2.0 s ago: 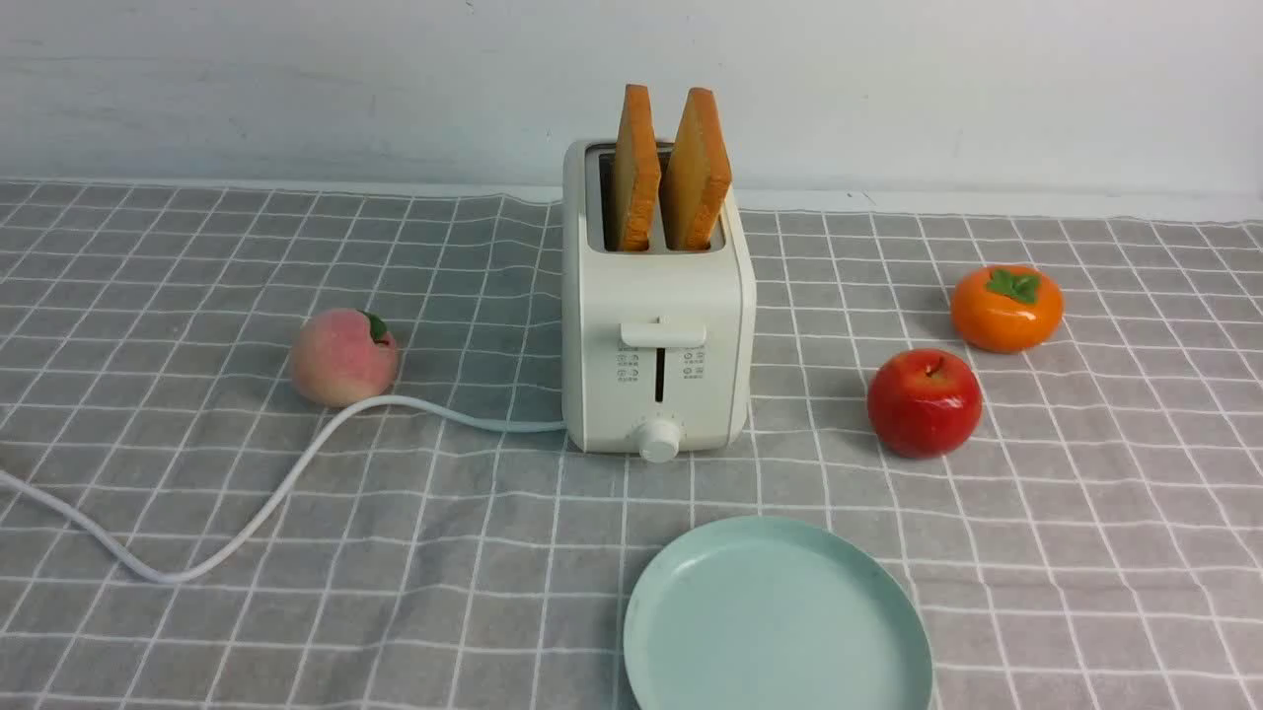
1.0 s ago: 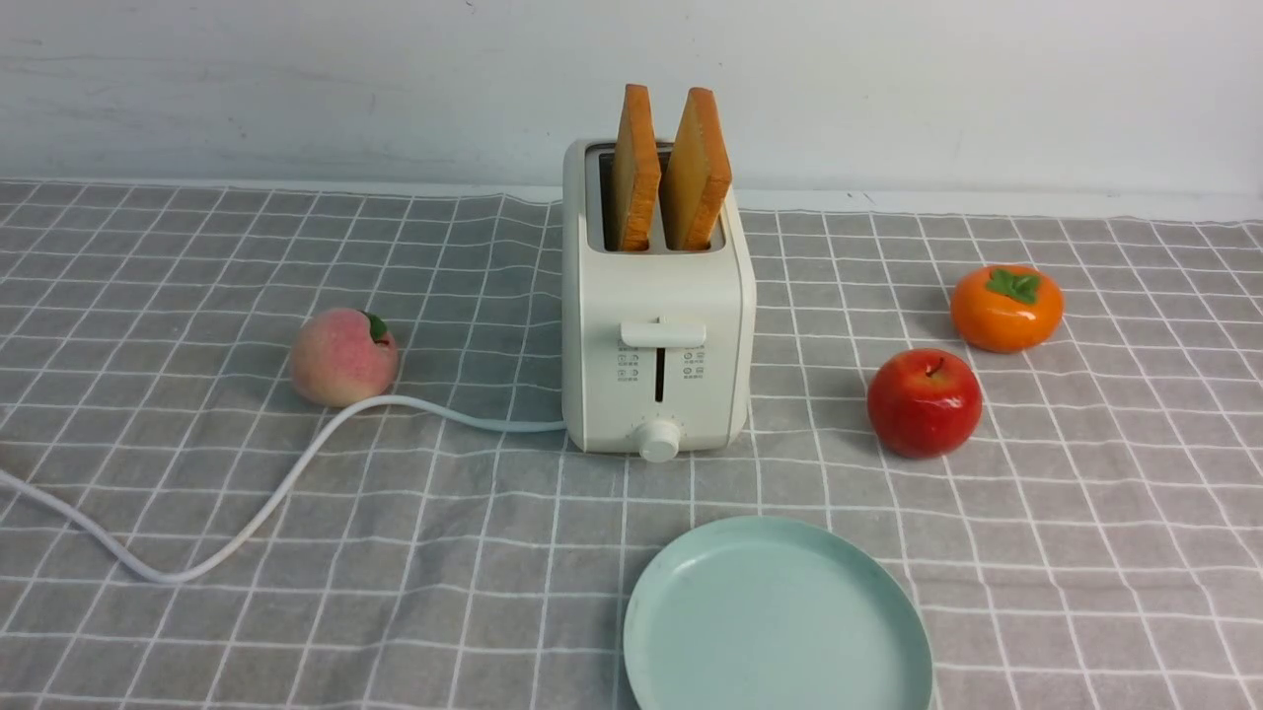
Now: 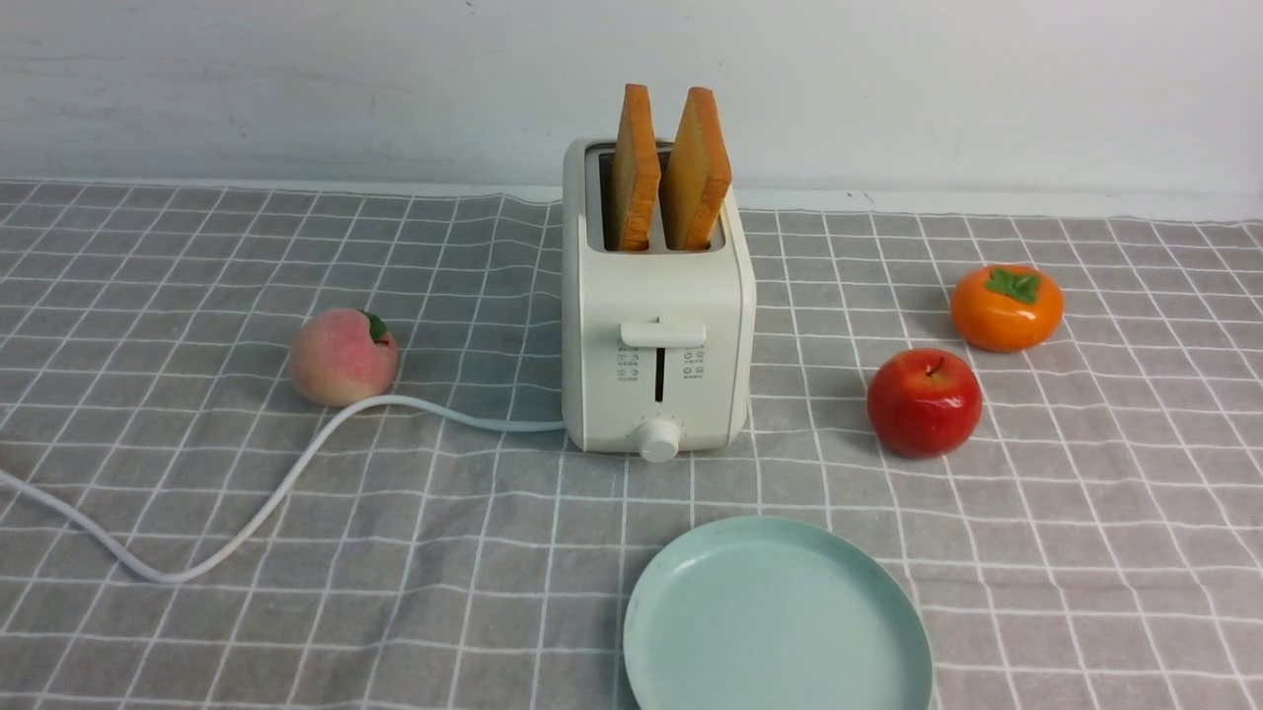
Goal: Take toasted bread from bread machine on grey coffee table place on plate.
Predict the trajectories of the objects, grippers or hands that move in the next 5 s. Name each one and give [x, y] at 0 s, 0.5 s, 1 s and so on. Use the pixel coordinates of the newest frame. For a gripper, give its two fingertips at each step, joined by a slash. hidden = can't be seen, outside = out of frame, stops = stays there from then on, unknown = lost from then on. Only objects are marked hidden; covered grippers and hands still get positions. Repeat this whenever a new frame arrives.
toast slice: [695, 179] [695, 179] [695, 179] [695, 179] [695, 179] [696, 179] [705, 292] [716, 433] [726, 573] [744, 612] [764, 626]
toast slice: [635, 176] [635, 176] [635, 176] [635, 176] [635, 176] [615, 176] stops
robot's left gripper: outside outside [42, 406]/[99, 381] [136, 568]/[193, 555] [210, 629]/[260, 632] [223, 635]/[269, 649] [223, 636]/[269, 649] [231, 629]/[277, 641] [239, 632]/[284, 643] [282, 589]/[326, 595] [426, 220]/[483, 214]
robot's right gripper: outside outside outside [954, 379]/[991, 367] [700, 169]/[747, 173] [671, 181]/[723, 184] [779, 47]/[795, 50] [924, 170]/[942, 174] [760, 585]/[777, 591] [795, 465]/[872, 462] [966, 434]/[1011, 389]

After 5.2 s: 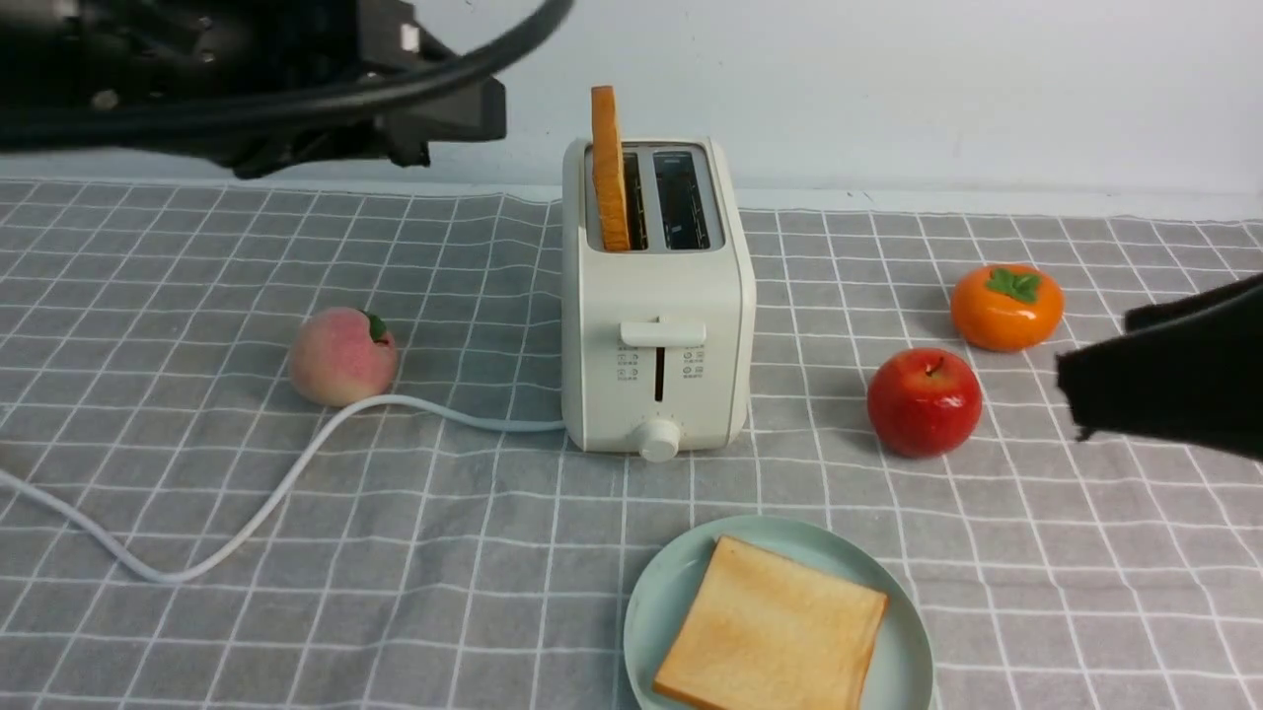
toast slice: [610, 176] [610, 176] [610, 176] [527, 20] [633, 281] [739, 541] [753, 589] [736, 594] [718, 605] stops
robot's left gripper: [431, 136]/[506, 120] [541, 138]/[620, 131] [591, 173]/[638, 167] outside [717, 369]/[728, 368] [667, 547]/[675, 540] [700, 579]/[709, 574] [575, 523]/[642, 494] [269, 530]/[331, 483] outside outside
robot's right gripper: [1072, 389]/[1130, 348] [1191, 428]/outside [1183, 452]/[1261, 421] [1195, 447]/[1252, 425] [1161, 534]/[1197, 491] [1156, 539]/[1191, 494] [1163, 559]/[1197, 512] [1170, 579]/[1203, 531] [1127, 409]/[1169, 371] [1003, 400]/[1030, 385] [1218, 569]/[1218, 569]

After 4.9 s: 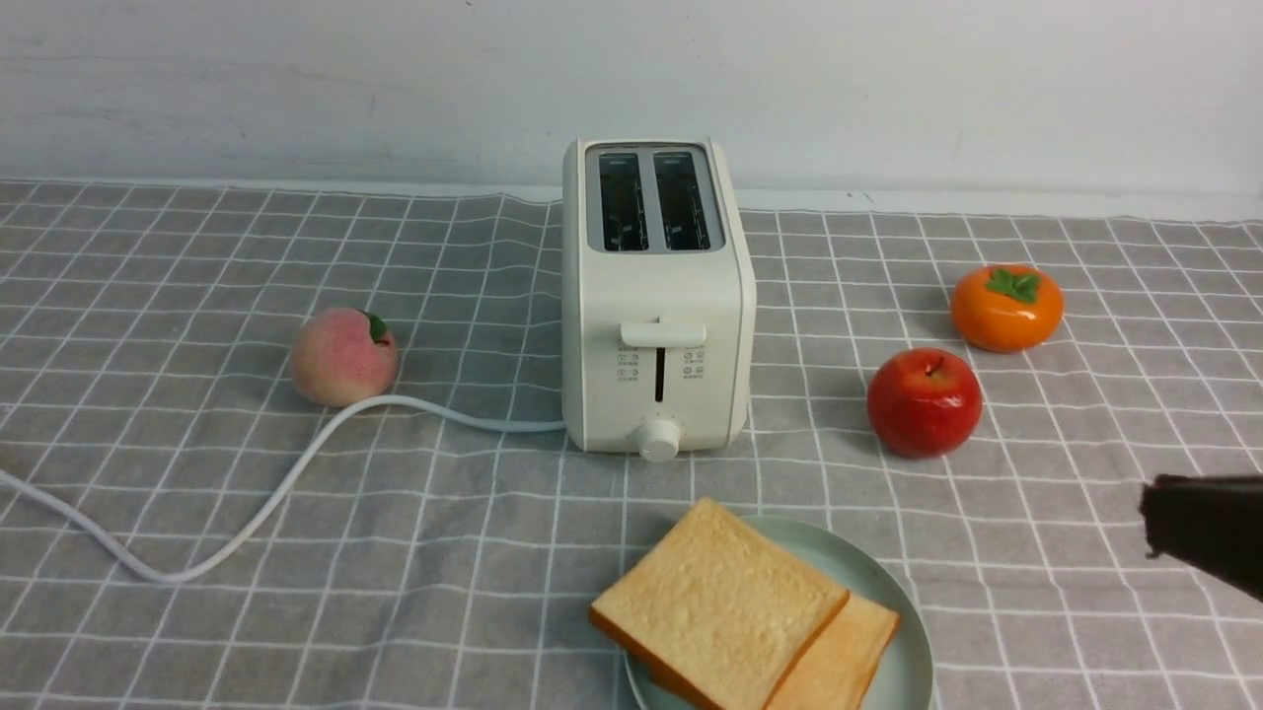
robot's right gripper: [1155, 521]/[1156, 520] [1253, 696]/[1253, 696] outside outside [1261, 695]/outside [1261, 696]/outside [1260, 697]/outside outside outside outside outside

